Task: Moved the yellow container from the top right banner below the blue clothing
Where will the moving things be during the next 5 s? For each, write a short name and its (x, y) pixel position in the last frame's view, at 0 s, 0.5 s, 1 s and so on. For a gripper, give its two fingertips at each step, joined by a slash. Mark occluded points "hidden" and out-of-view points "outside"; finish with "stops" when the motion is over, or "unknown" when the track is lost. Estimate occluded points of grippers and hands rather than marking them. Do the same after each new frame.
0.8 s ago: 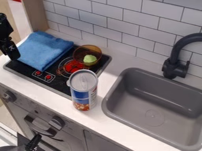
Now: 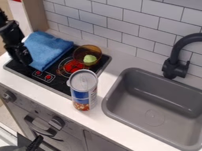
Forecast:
yellow transparent pot with handle: (84, 58) (84, 58) (84, 58) (84, 58) (84, 58) (85, 59) (71, 57) (54, 54) (37, 51) (25, 54) (17, 60)
light green toy vegetable: (90, 59) (90, 59) (90, 59) (90, 59) (90, 59) (90, 59) (78, 56) (61, 51) (45, 47) hidden hidden
black robot gripper: (18, 61)/(27, 65) (35, 58)/(47, 62) (52, 56)/(66, 59) (61, 60)/(74, 63) (65, 65)/(76, 68) (69, 67)/(77, 69) (58, 67)/(65, 69) (44, 67)/(50, 68) (29, 67)/(36, 68) (22, 69)/(28, 69) (19, 73)/(25, 70)

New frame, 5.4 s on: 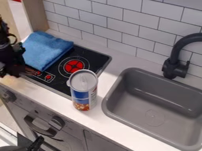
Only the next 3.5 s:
yellow transparent pot with handle: (9, 65) (12, 66) (14, 67) (15, 68) stops
black robot gripper: (17, 77)/(23, 71) (21, 77)/(26, 71) (24, 77)/(30, 71) (27, 78)/(35, 71) (28, 79)/(41, 69) (27, 79)/(43, 67) (27, 72)/(46, 62) (28, 63)/(49, 57)

